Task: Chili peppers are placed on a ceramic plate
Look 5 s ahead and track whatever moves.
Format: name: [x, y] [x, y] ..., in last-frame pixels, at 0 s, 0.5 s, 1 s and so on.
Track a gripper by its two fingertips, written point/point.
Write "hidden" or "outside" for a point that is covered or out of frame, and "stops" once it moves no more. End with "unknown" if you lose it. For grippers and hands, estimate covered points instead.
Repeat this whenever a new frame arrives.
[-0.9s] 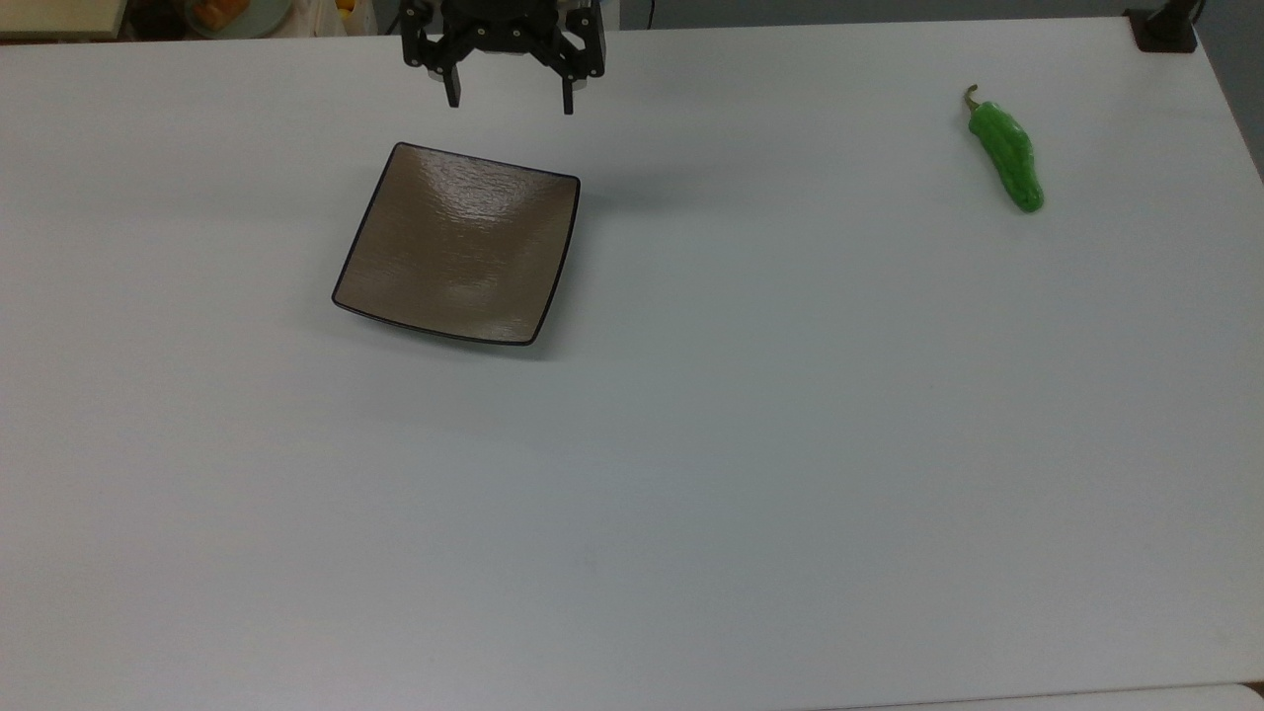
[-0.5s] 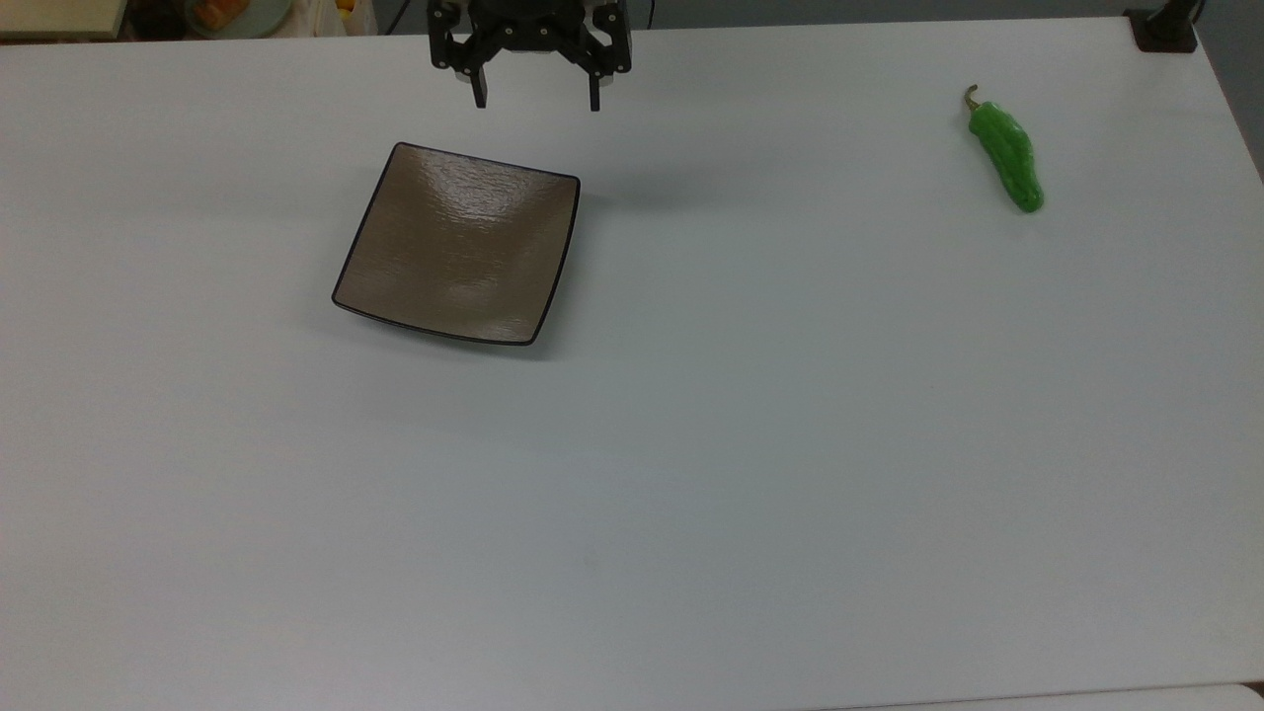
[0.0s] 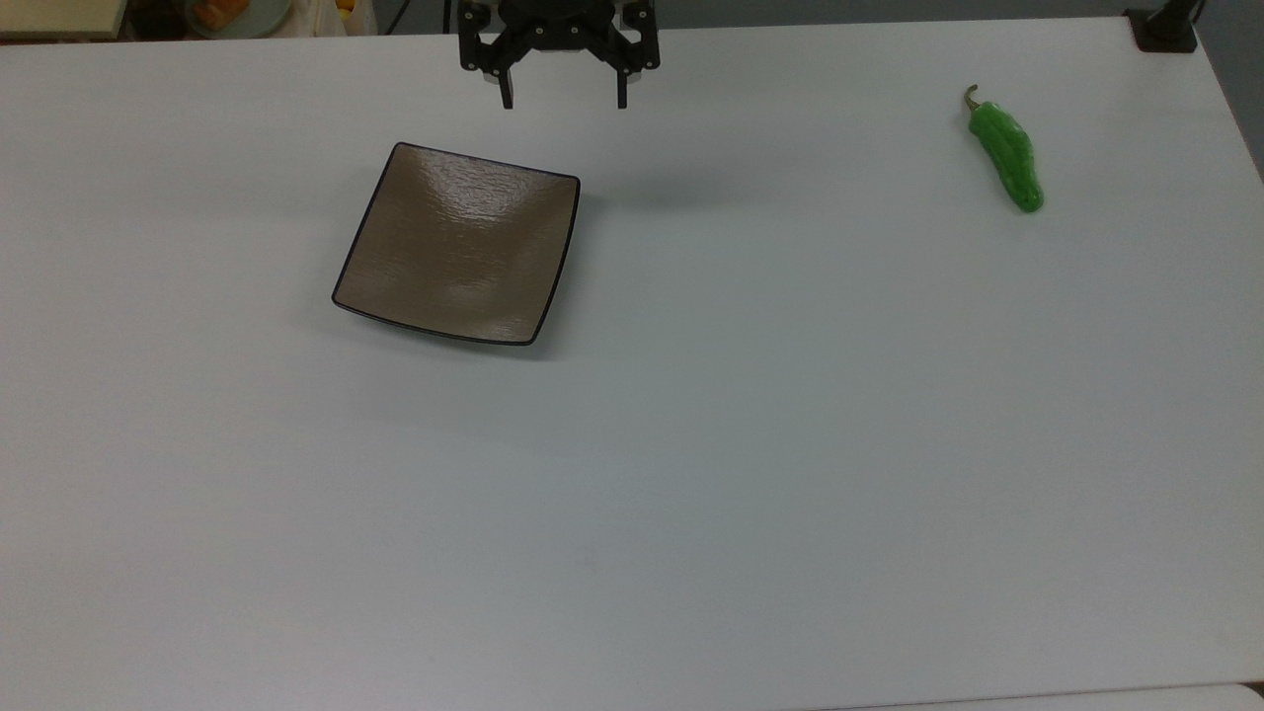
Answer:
green chili pepper: [1007, 154] [1007, 154] [1007, 154] [1007, 154] [1007, 154] [1007, 154] [1003, 153] [1010, 155] [978, 168] [800, 178] [600, 188]
gripper: [516, 100]/[618, 100] [641, 103]/[739, 87] [819, 103]/[906, 74] [964, 98]/[1042, 66] [987, 142]/[1060, 109] [983, 156]/[1052, 126] [995, 159]/[1026, 145] [1001, 157]/[1027, 145] [979, 167]/[1008, 155] [793, 183]/[823, 170] [588, 187]/[618, 171]

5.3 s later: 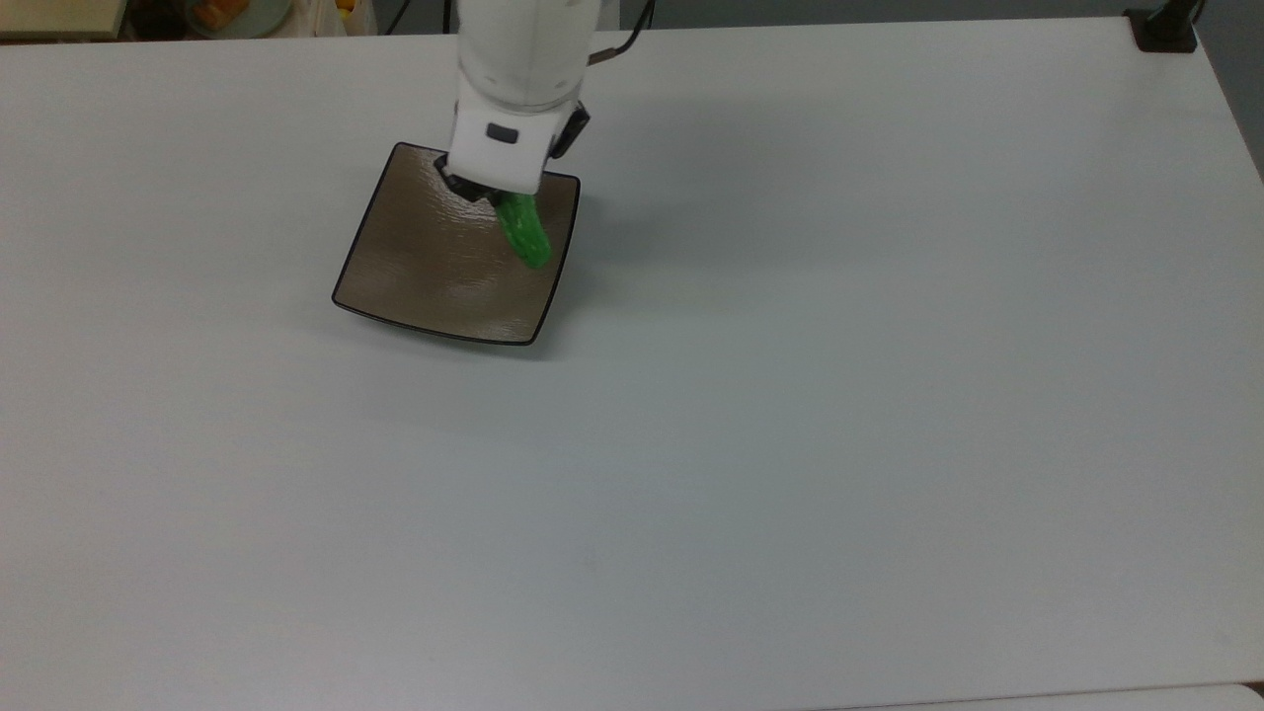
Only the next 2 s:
green chili pepper: [506, 201] [469, 258] stops
gripper: [500, 194]/[530, 179] [452, 212]/[528, 181] [463, 171]/[558, 164] [499, 75]/[600, 71] [500, 79]/[599, 76]

